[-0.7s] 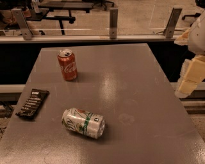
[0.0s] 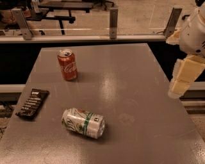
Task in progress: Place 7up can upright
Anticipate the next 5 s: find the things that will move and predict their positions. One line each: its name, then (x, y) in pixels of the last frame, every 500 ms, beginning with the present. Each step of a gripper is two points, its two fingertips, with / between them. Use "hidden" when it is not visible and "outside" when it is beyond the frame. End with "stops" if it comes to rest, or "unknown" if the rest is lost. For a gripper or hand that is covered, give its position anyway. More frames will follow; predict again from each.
silver and green 7up can: (83, 123) (83, 123) (83, 123) (83, 123) (83, 123) (83, 123) (83, 123) (84, 124) (86, 123) (85, 118) (81, 109)
robot gripper: (174, 96)/(167, 42) (149, 103)/(140, 47) (125, 116)/(117, 57) (102, 133)/(98, 74) (89, 144)/(86, 86) (81, 149)/(79, 94) (78, 148)/(76, 97) (76, 142)/(75, 105) (75, 134)/(75, 110) (75, 127)/(74, 104) (72, 116)/(70, 93)

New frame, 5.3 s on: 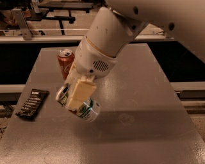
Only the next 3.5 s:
silver and green 7up can: (78, 103) (67, 100) (56, 99) (54, 106) (52, 113) (50, 119) (48, 123) (49, 126)
robot gripper: (70, 108)/(68, 85) (60, 105)/(57, 80) (52, 104)/(47, 77) (51, 112)/(45, 85) (51, 120)/(43, 92) (49, 127)/(41, 99) (47, 131)/(38, 103) (48, 135)/(39, 105)

